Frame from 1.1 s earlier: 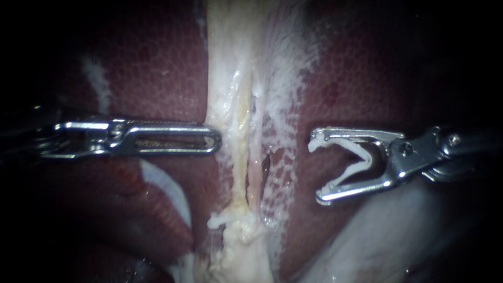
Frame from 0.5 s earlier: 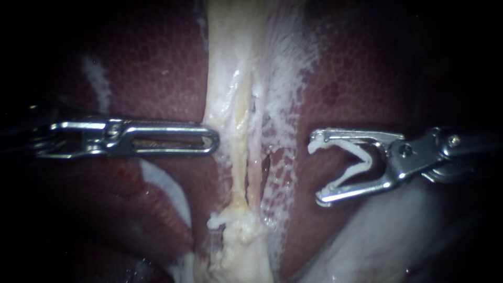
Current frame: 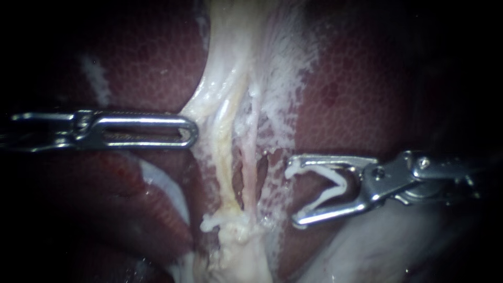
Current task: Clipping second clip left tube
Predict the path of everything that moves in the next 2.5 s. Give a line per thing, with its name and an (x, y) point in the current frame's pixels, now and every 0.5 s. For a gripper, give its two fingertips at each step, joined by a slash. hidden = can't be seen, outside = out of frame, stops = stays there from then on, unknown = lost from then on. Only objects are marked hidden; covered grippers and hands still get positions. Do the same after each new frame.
white surgical clip: (317, 189) (276, 201) (252, 210) (233, 216) (222, 217) (216, 214)
right gripper: (289, 160)/(295, 225) (252, 178)/(254, 233) (232, 186)/(229, 238) (213, 195)/(209, 244) (200, 198)/(199, 244) (194, 197)/(195, 239)

